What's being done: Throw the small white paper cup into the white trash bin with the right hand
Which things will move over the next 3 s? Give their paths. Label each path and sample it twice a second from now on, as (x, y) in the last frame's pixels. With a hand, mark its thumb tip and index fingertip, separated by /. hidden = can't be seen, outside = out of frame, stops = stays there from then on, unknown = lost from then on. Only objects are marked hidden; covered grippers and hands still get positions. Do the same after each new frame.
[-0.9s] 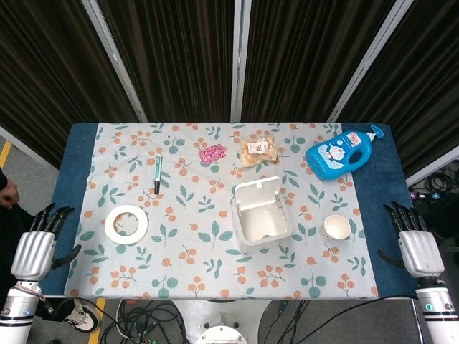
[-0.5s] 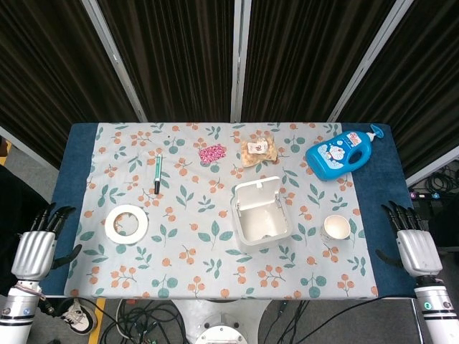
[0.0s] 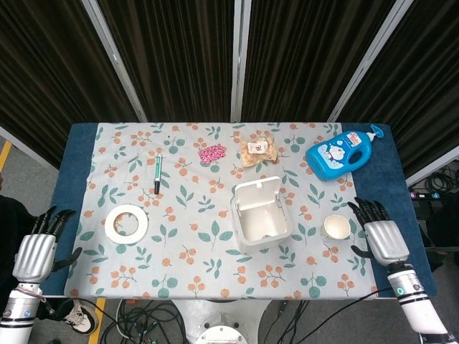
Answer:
small white paper cup: (335, 229) (335, 229) (334, 230) (325, 209) (285, 210) (265, 223) (263, 226)
right robot hand: (351, 247)/(348, 203) (332, 243)/(324, 206) (331, 238)/(325, 218) (323, 219)/(316, 201) (287, 223)/(276, 201) (279, 229)/(267, 187) (345, 234)/(344, 186)

